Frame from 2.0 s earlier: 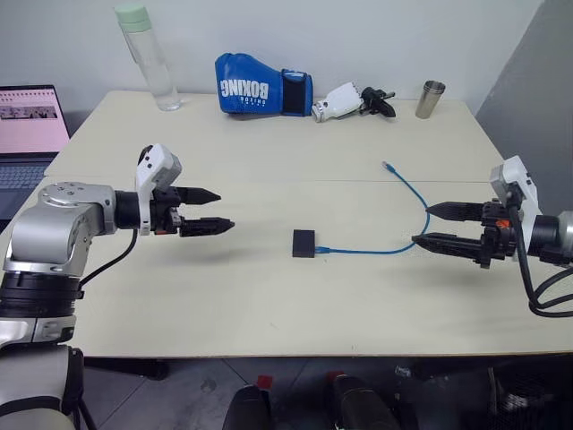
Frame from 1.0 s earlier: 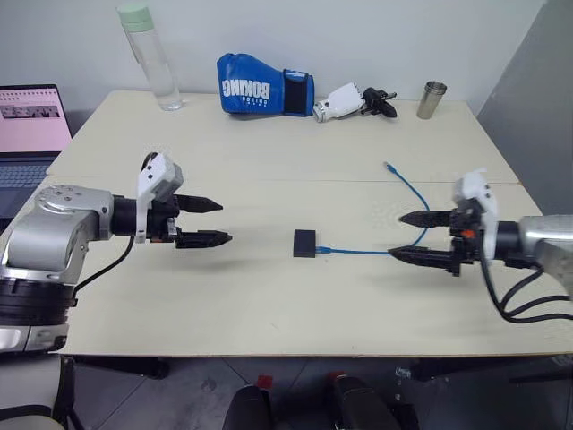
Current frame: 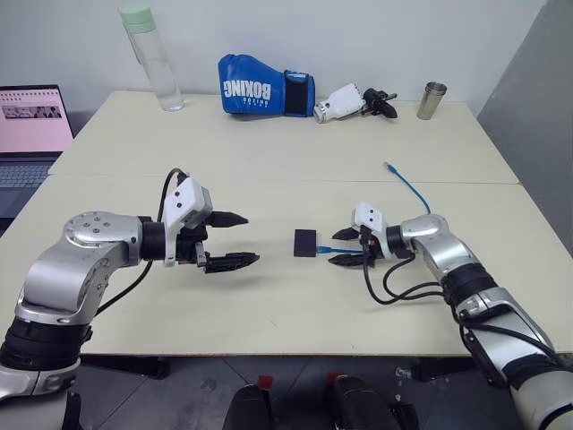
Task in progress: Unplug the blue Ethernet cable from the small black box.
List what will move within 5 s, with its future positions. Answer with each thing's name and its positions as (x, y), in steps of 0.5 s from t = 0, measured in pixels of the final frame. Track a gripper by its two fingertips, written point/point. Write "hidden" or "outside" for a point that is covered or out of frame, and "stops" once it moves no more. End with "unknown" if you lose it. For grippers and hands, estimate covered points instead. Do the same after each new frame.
small black box: (305, 243) (304, 240) (332, 193) (312, 175) (311, 175) (311, 178) (305, 178) (308, 175) stops
blue Ethernet cable: (390, 221) (390, 220) (398, 197) (387, 189) (386, 189) (385, 190) (377, 194) (376, 195) (376, 197) (377, 200) (380, 202)
left gripper: (249, 221)/(261, 257) (248, 219)/(260, 254) (261, 202)/(273, 227) (302, 173)/(316, 193) (306, 170)/(313, 181) (306, 175)/(313, 183) (301, 175)/(307, 183) (304, 172)/(310, 180) (303, 171)/(309, 179) (303, 172)/(309, 180) (306, 174)/(312, 184)
right gripper: (331, 237)/(328, 261) (325, 245)/(323, 253) (355, 199)/(354, 203) (339, 178)/(339, 186) (338, 178)/(338, 186) (332, 175)/(329, 193) (352, 168)/(345, 200) (333, 175)/(329, 199) (328, 179)/(324, 196) (329, 183)/(324, 191) (333, 185)/(329, 194)

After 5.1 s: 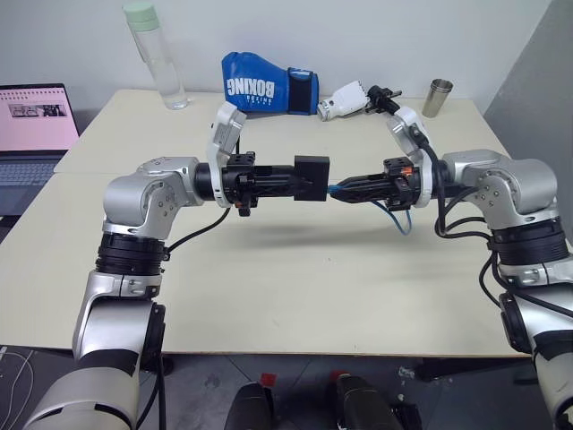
small black box: (312, 178) (304, 178) (306, 179) (308, 179) (303, 178) (295, 176) (292, 177) (293, 179) (276, 178) (259, 177) (250, 184)
blue Ethernet cable: (381, 202) (377, 203) (378, 203) (378, 203) (385, 203) (397, 203) (404, 215) (405, 236) (406, 239) stops
left gripper: (307, 175)/(312, 185) (300, 176)/(306, 185) (301, 176)/(307, 185) (303, 176)/(309, 185) (299, 175)/(304, 184) (291, 173)/(296, 182) (288, 174)/(293, 183) (289, 176)/(295, 185) (273, 176)/(278, 184) (257, 175)/(262, 182) (247, 183)/(253, 189)
right gripper: (334, 185)/(329, 194) (341, 187)/(338, 198) (328, 183)/(326, 193) (325, 184)/(323, 193) (337, 184)/(334, 192) (355, 184)/(352, 191) (365, 202)/(362, 208) (366, 245)/(364, 252) (365, 208)/(358, 228) (365, 171)/(352, 204) (362, 187)/(343, 222)

